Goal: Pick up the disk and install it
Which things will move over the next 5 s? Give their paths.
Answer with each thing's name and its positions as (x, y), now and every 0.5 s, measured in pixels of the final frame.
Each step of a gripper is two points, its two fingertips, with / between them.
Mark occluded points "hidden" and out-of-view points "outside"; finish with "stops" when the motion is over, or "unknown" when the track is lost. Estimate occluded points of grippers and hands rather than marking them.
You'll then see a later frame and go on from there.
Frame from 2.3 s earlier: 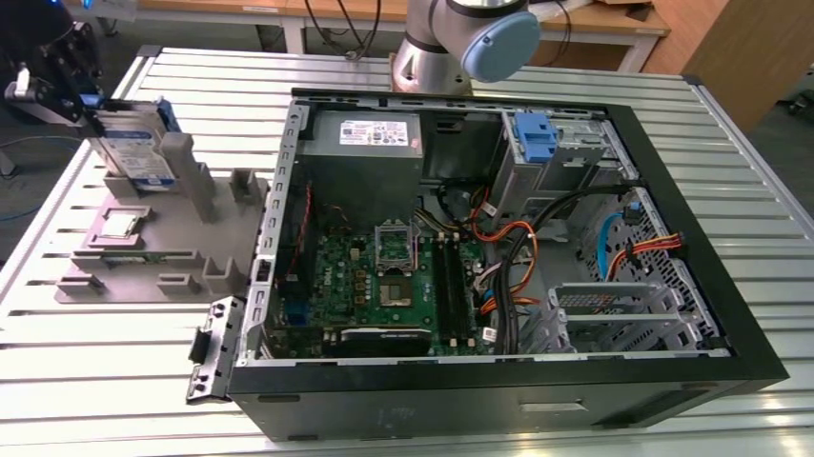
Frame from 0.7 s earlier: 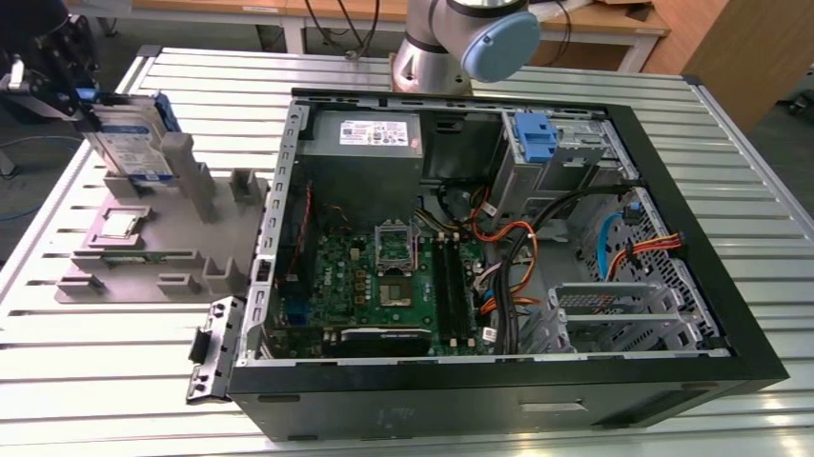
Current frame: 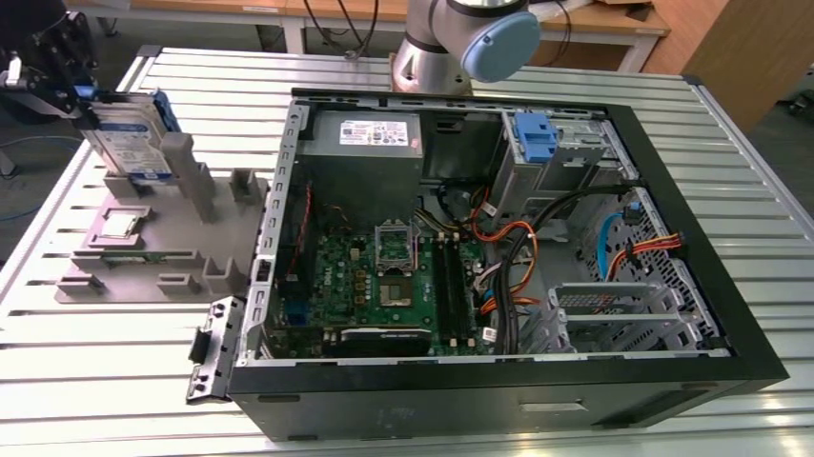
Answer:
gripper: (98, 121)/(90, 137) (97, 120)/(89, 136) (97, 119)/(88, 135) (96, 119)/(88, 135) (96, 117)/(87, 133) (95, 116)/(86, 132) (93, 114)/(85, 130) (92, 112)/(83, 128) (91, 110)/(82, 126) stops

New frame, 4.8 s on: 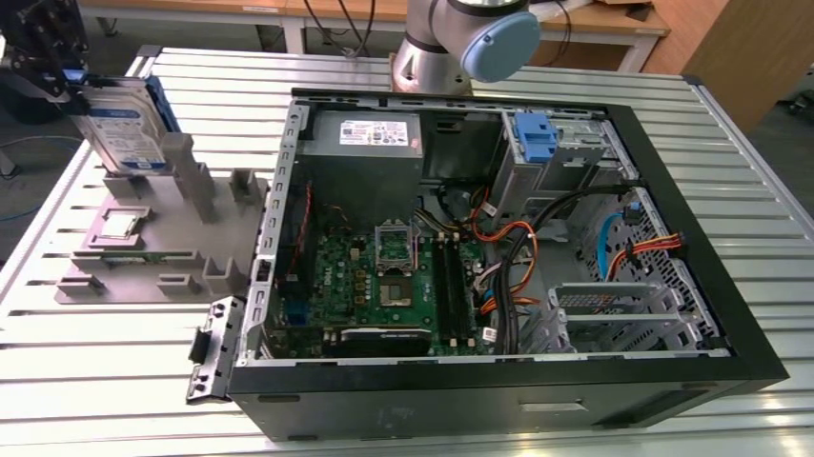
hard drive in blue caddy: (128, 127) (128, 125) (127, 124) (126, 122) (125, 121) (124, 119) (123, 116) (122, 114) stops
gripper: (89, 107)/(80, 123) (88, 105)/(79, 121) (87, 104)/(78, 120) (86, 102)/(76, 118) (84, 100)/(75, 116) (83, 98)/(73, 114) (81, 95)/(72, 111) (80, 93)/(70, 109) stops

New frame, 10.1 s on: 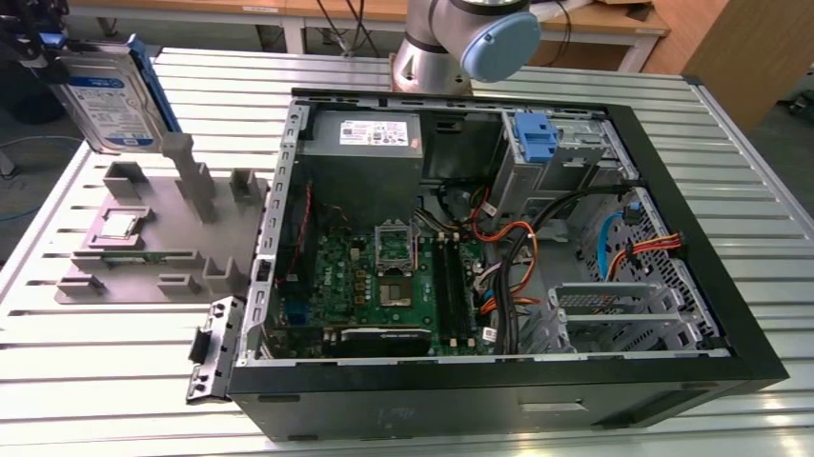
hard drive in blue caddy: (113, 98) (112, 97) (111, 96) (111, 94) (110, 93) (109, 92) (109, 90) (109, 89) (108, 87) stops
gripper: (69, 76)/(59, 92) (68, 75)/(58, 91) (67, 73)/(57, 89) (66, 72)/(55, 88) (65, 70)/(54, 86) (64, 68)/(53, 84) (63, 67)/(52, 83) (62, 66)/(51, 82) (61, 64)/(50, 80) stops

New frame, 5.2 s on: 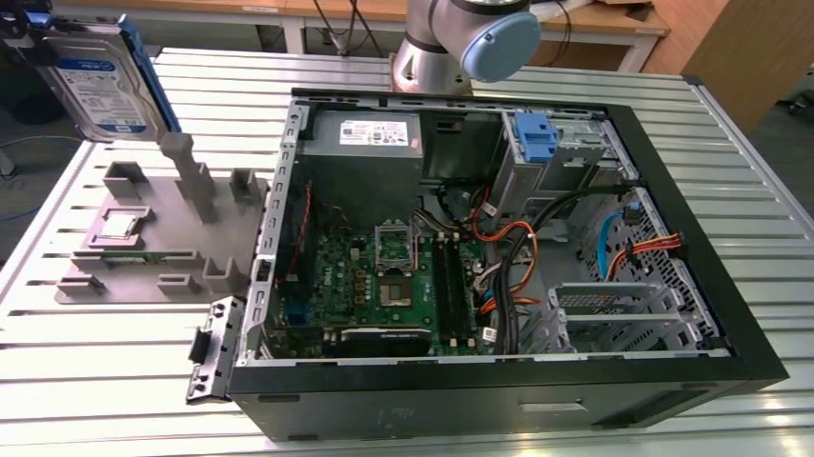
gripper: (58, 59)/(47, 75) (57, 57)/(45, 73) (55, 55)/(44, 71) (54, 53)/(42, 69) (52, 50)/(40, 66) (51, 48)/(39, 64) (50, 47)/(38, 63) (49, 46)/(37, 62) stops

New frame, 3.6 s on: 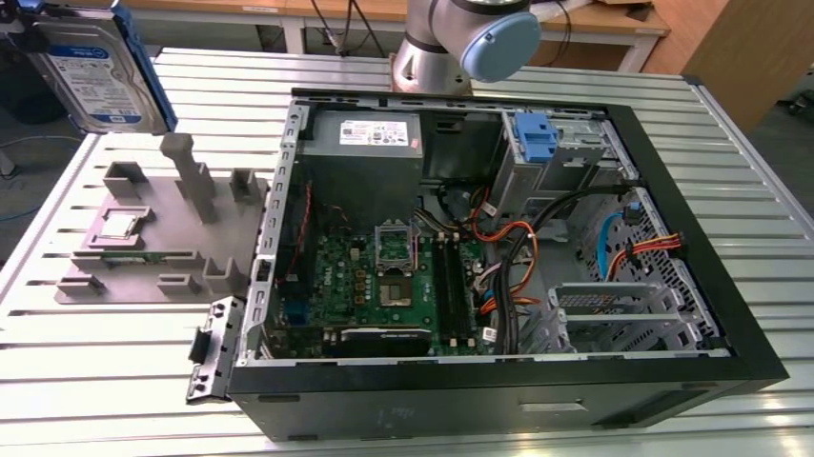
hard drive in blue caddy: (100, 71) (100, 70) (99, 68) (98, 67) (97, 65) (96, 64) (96, 62) (95, 59) (93, 56) (91, 53) (90, 50)
gripper: (49, 46)/(37, 62) (48, 45)/(36, 61) (47, 43)/(35, 59) (46, 41)/(34, 57) (45, 40)/(33, 55) (44, 38)/(32, 54) (43, 36)/(30, 52) (41, 33)/(28, 49) (38, 29)/(26, 45) (36, 26)/(23, 42) (34, 22)/(21, 38)

